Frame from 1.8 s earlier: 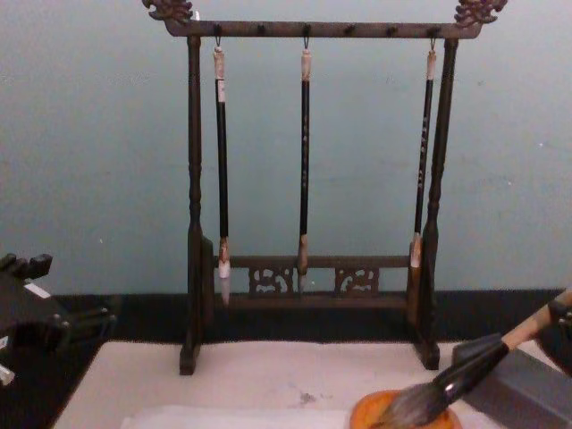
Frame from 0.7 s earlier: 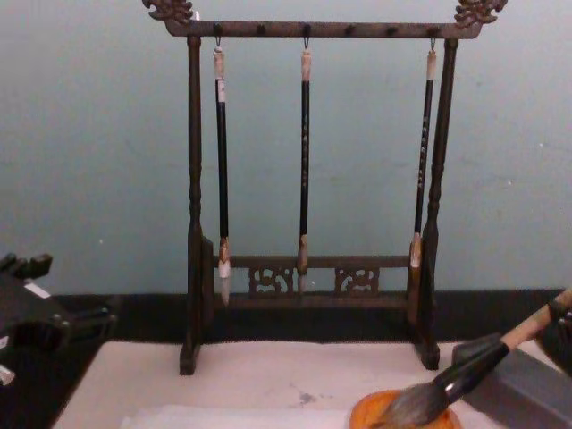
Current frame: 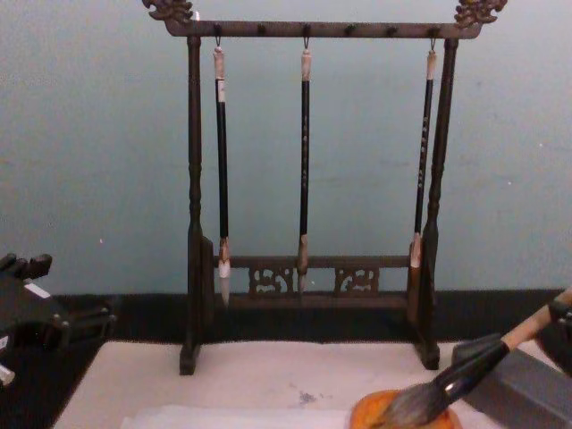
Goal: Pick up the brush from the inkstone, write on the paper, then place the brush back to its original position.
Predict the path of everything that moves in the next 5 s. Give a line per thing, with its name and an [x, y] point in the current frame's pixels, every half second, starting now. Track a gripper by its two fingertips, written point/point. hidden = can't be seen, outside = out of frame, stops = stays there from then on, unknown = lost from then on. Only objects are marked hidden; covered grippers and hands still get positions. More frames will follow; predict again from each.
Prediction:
large calligraphy brush with wooden handle: [481, 361] [481, 361] [481, 361] [481, 361] [481, 361] [481, 361] [481, 361] [481, 361] [481, 361] [481, 359] [480, 347]
right gripper: [555, 312]/[553, 307] [557, 310]/[555, 306] [570, 286]/[570, 281] [570, 284]/[564, 274] [570, 281]/[558, 267] [570, 279]/[551, 260] [570, 284]/[547, 263] [570, 286]/[547, 266] [569, 286]/[550, 271] [557, 280]/[560, 280] [553, 264]/[558, 266]

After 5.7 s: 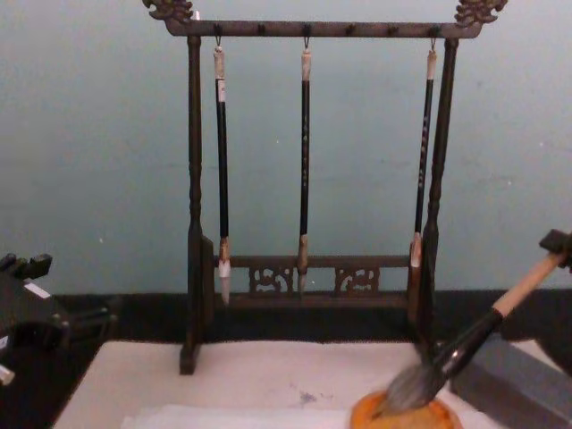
large calligraphy brush with wooden handle: [478, 332] [468, 275] [442, 244] [399, 287] [380, 332] [382, 369] [401, 358] [392, 355] [373, 361] [368, 368] [387, 361]
right gripper: [548, 240]/[554, 247] [526, 163]/[532, 169] [484, 113]/[492, 120] [417, 150]/[422, 154] [388, 196]/[395, 196] [385, 237]/[392, 232] [403, 230]/[412, 225] [394, 225]/[403, 219] [376, 226]/[385, 220] [372, 231]/[381, 226] [391, 231]/[399, 226]

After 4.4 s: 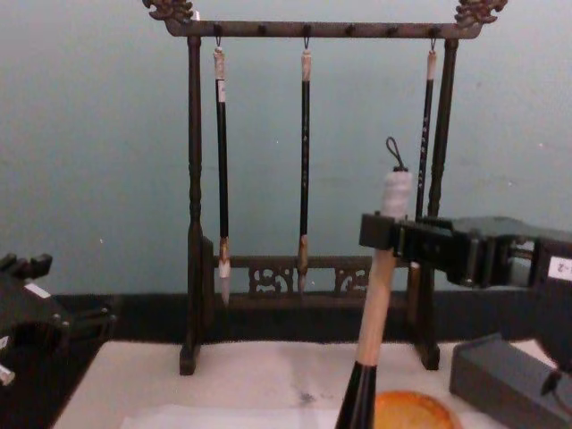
large calligraphy brush with wooden handle: [365, 369] [383, 362] [392, 327] [392, 305] [406, 278] [441, 272] [476, 303] [494, 341] [484, 351] [480, 355] [478, 357]
right gripper: [368, 231]/[377, 226] [388, 231]/[396, 226] [406, 194]/[413, 194] [414, 168]/[421, 171] [446, 147]/[453, 153] [506, 165]/[512, 172] [554, 227]/[559, 234] [570, 270]/[570, 276] [559, 274]/[563, 280] [551, 273]/[556, 280] [547, 275]/[552, 281]

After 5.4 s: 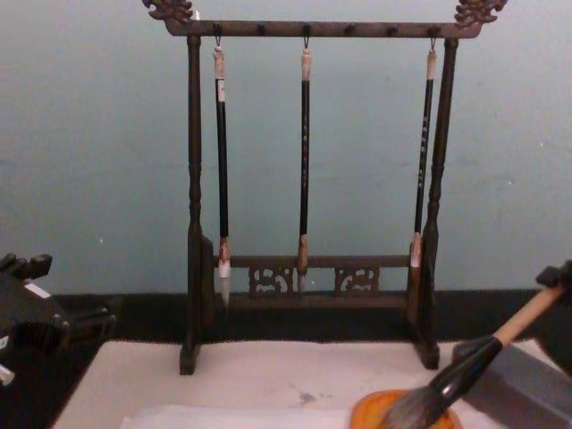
right gripper: [543, 277]/[550, 282] [544, 281]/[551, 285] [545, 283]/[551, 288] [546, 284]/[551, 289] [546, 284]/[551, 289] [546, 284]/[551, 289] [559, 283]/[542, 279] [568, 281]/[537, 268] [570, 280]/[543, 261] [570, 275]/[562, 257] [556, 268]/[549, 254]

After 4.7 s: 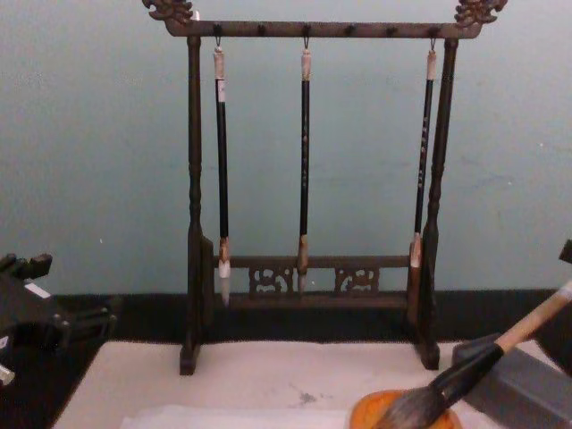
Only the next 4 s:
right gripper: [570, 264]/[565, 251] [545, 271]/[538, 256] [525, 277]/[518, 261] stops

